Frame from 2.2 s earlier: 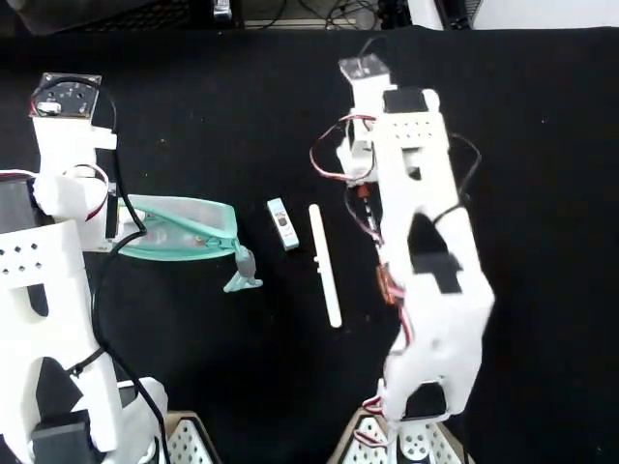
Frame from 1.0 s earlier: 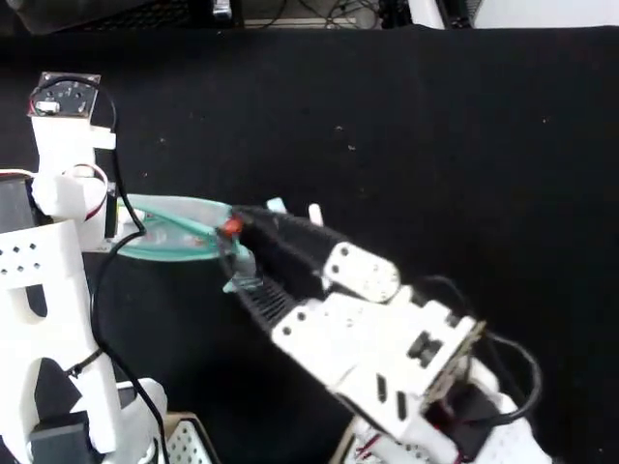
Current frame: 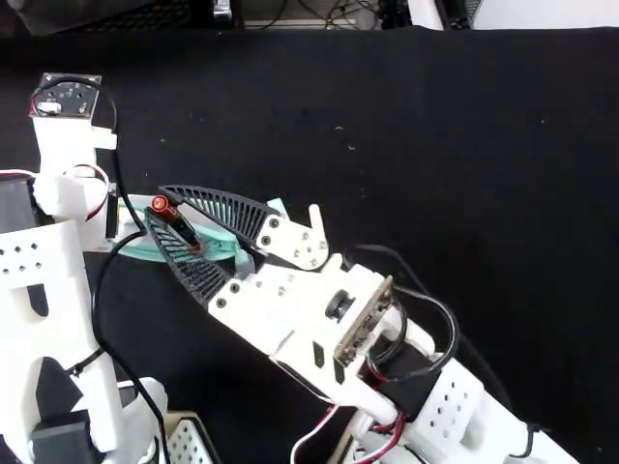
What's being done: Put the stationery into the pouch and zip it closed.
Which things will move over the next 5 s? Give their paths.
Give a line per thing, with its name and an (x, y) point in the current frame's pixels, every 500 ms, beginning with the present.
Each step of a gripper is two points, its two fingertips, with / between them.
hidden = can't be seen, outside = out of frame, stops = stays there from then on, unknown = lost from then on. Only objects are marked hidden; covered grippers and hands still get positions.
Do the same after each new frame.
orange and black pen: (178, 226) (183, 231) (188, 235) (193, 240) (193, 240) (193, 240) (193, 240) (193, 240) (193, 240) (193, 240) hidden
white pen: (325, 266) (325, 266) (325, 266) (325, 266) (325, 266) (325, 266) (327, 266) (330, 266) (315, 258) (288, 230) (213, 242)
right gripper: (146, 211)/(160, 188) (187, 200)/(209, 174) (229, 190)/(258, 160) (270, 180)/(308, 146) (285, 197)/(320, 174) (300, 214)/(333, 202) (308, 221)/(332, 214) (311, 220)/(323, 217) (296, 212)/(311, 204) (274, 197)/(297, 179) (190, 238)/(207, 216)

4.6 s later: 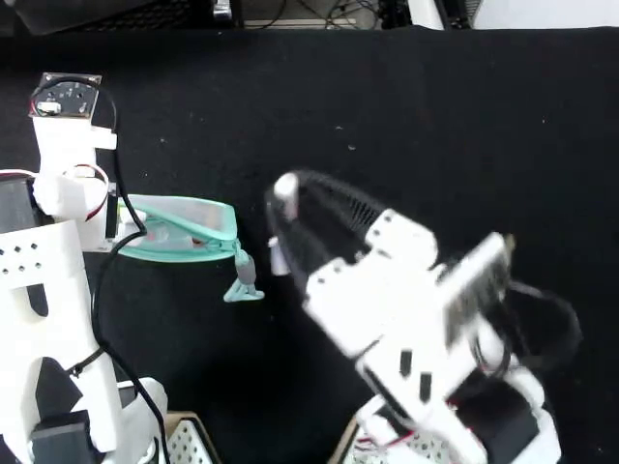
white pen: (282, 224) (195, 246) (151, 253) (162, 251) (172, 245) (174, 234) stops
light blue and white eraser: (282, 224) (282, 224) (282, 224) (282, 224) (282, 224) (282, 224) (282, 224) (282, 225) (302, 230) (347, 242) (371, 252)
right gripper: (270, 194)/(294, 174) (170, 249)/(186, 226) (115, 263)/(131, 234) (124, 268)/(139, 233) (141, 264)/(157, 222) (227, 219)/(256, 186) (296, 198)/(338, 187) (271, 225)/(308, 209) (289, 230)/(314, 219) (335, 238)/(353, 230) (360, 249)/(379, 242)

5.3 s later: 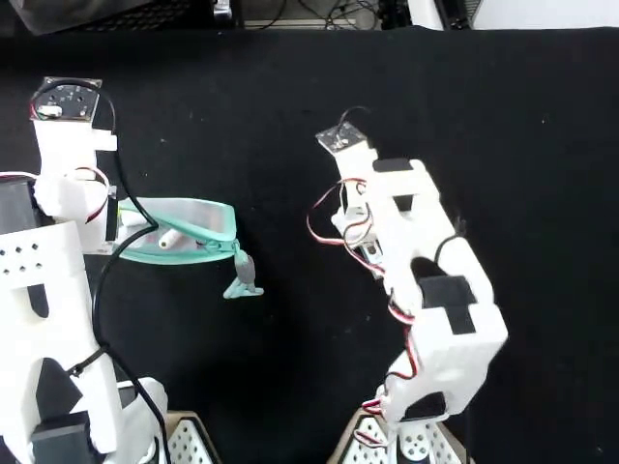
light blue and white eraser: (369, 253) (354, 246) (303, 238) (221, 236) (182, 237) (179, 235) (177, 232) stops
right gripper: (358, 249)/(376, 242) (340, 236)/(359, 227) (280, 224)/(298, 208) (191, 227)/(206, 203) (151, 234)/(168, 206) (157, 236)/(178, 200) (162, 238)/(188, 194) (180, 241)/(207, 196) (215, 243)/(239, 210) (240, 245)/(263, 220) (239, 247)/(257, 226)

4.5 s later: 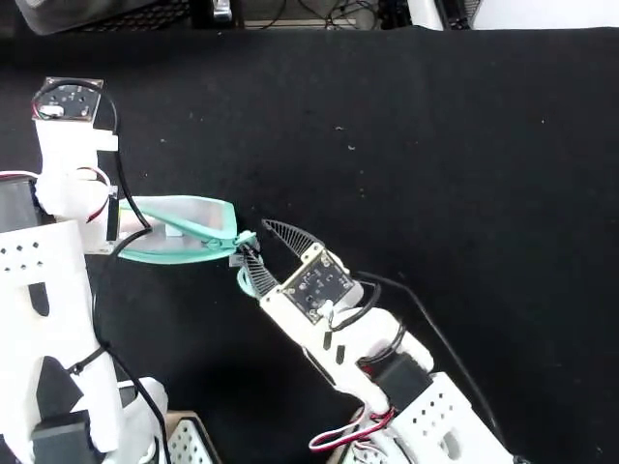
teal mesh zipper pouch: (175, 230) (175, 229) (175, 229) (175, 228) (170, 231) (165, 235) (192, 222) (209, 227) (215, 230) stops
orange and black pen: (201, 243) (201, 242) (201, 241) (201, 240) (202, 230) (204, 220) (237, 265) hidden hidden hidden hidden
white pen: hidden hidden hidden hidden hidden (170, 232) (171, 240) (195, 215) (198, 210) stops
light blue and white eraser: (174, 229) (174, 228) (173, 228) (173, 227) (161, 234) (150, 242) (174, 254) hidden hidden hidden hidden
left gripper: (121, 206)/(125, 211) (121, 205)/(124, 210) (120, 205)/(124, 209) (120, 204)/(124, 209) (77, 182)/(107, 183) (34, 160)/(91, 158) (2, 209)/(63, 205) (71, 165)/(131, 164) (68, 184)/(133, 182) (150, 235)/(193, 250) (193, 247)/(237, 280)
right gripper: (240, 245)/(263, 220) (239, 247)/(257, 226) (239, 250)/(251, 231) (238, 253)/(246, 236) (238, 234)/(246, 213) (237, 214)/(246, 191) (231, 187)/(241, 162) (217, 215)/(225, 194) (212, 219)/(218, 196) stops

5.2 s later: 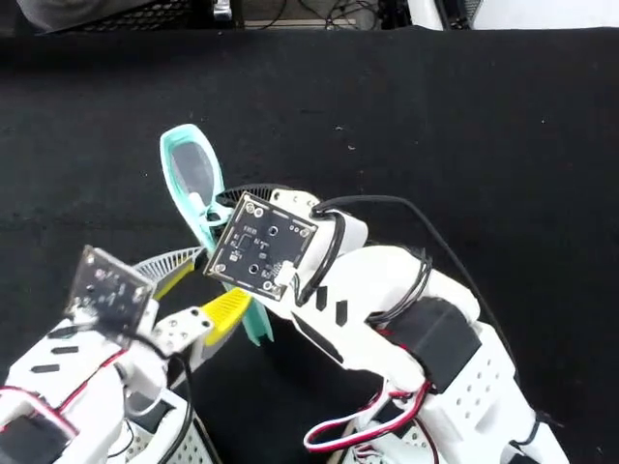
white pen: (201, 212) (213, 206) (215, 210) (226, 212) stops
left gripper: (204, 247)/(251, 288) (180, 230)/(234, 257) (184, 222)/(229, 249) (193, 227)/(212, 241) (195, 230)/(206, 240) (195, 230)/(206, 241) (195, 230)/(206, 240) (194, 231)/(204, 240) (189, 233)/(198, 241) stops
right gripper: (210, 220)/(217, 197) (216, 230)/(223, 205) (221, 237)/(228, 215) (220, 241)/(227, 219) (213, 246)/(220, 223) (212, 243)/(219, 226) (207, 245)/(223, 210) (193, 251)/(211, 212) (188, 236)/(195, 224) (199, 237)/(206, 227) (203, 234)/(210, 223)

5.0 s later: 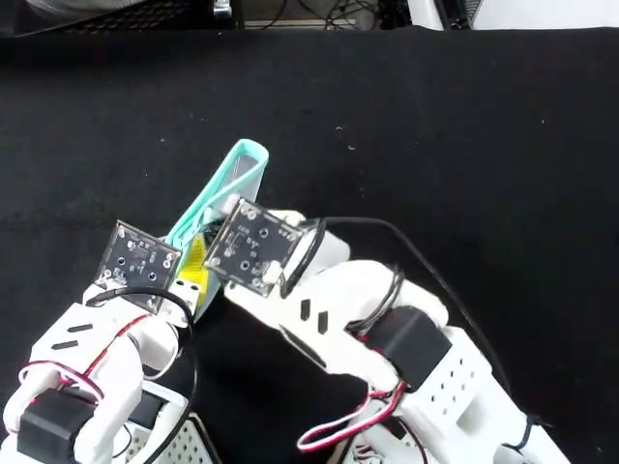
teal mesh zipper pouch: (216, 227) (213, 227) (218, 226) (216, 226) (218, 225) (223, 221) (230, 212) (235, 207) (237, 211) (238, 214) (234, 211)
left gripper: (190, 231)/(200, 237) (188, 231)/(197, 237) (191, 232)/(201, 239) (189, 232)/(198, 239) (191, 232)/(201, 238) (198, 230)/(209, 237) (202, 231)/(212, 240) (205, 232)/(214, 242) (203, 238)/(214, 248) (202, 241)/(213, 251) (198, 243)/(209, 252)
right gripper: (203, 234)/(210, 223) (200, 239)/(214, 213) (202, 236)/(222, 196) (195, 234)/(217, 194) (205, 234)/(215, 198) (234, 206)/(245, 178) (262, 179)/(276, 150) (284, 154)/(301, 125) (303, 136)/(316, 116) (314, 131)/(325, 117) (319, 154)/(340, 131)

